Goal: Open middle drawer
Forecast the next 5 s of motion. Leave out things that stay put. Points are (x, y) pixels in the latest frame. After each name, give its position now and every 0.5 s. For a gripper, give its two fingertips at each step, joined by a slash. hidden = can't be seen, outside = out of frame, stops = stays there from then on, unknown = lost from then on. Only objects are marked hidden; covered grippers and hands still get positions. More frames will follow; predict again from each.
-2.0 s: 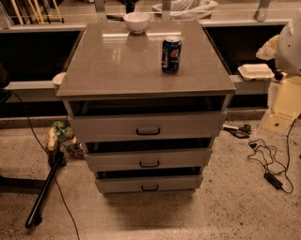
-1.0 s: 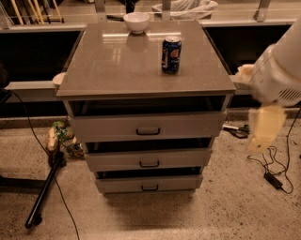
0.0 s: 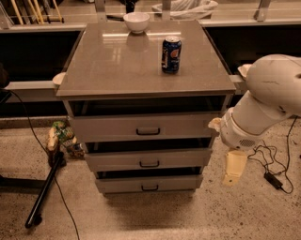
robot gripper: (208, 125)/(228, 185) (201, 137)/(222, 193) (194, 150)/(216, 201) (189, 159)/(212, 207) (187, 160)/(211, 207) (183, 157)/(206, 202) (181, 157)/(204, 201) (179, 154)/(199, 197) (176, 151)/(195, 192) (176, 148)/(192, 188) (175, 147)/(189, 186)

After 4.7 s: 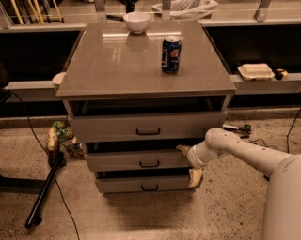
gray drawer with black handle: (149, 156) (149, 156) (149, 156) (148, 156) (148, 158) (148, 159) (149, 161) (149, 162) stops
robot gripper: (176, 147)/(191, 187) (175, 146)/(188, 185) (173, 146)/(185, 184) (173, 147)/(179, 177) (172, 149)/(176, 172) (172, 152)/(175, 169) (171, 155)/(175, 170) (171, 157)/(175, 172) (171, 156)/(178, 177) (171, 155)/(183, 184) (170, 152)/(185, 191)

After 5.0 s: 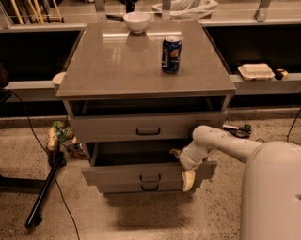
gray drawer with black handle: (149, 164) (149, 164) (149, 166) (149, 170) (150, 177) (150, 177) (150, 178) (150, 181) (150, 183) stops
robot gripper: (170, 152)/(185, 191) (174, 158)/(187, 199) (175, 163)/(185, 198) (176, 170)/(182, 195) (178, 185)/(182, 197) (177, 184)/(181, 197) (178, 188)/(181, 201) (178, 192)/(181, 205) (179, 196)/(181, 210) (179, 198)/(182, 213) (179, 198)/(183, 215)

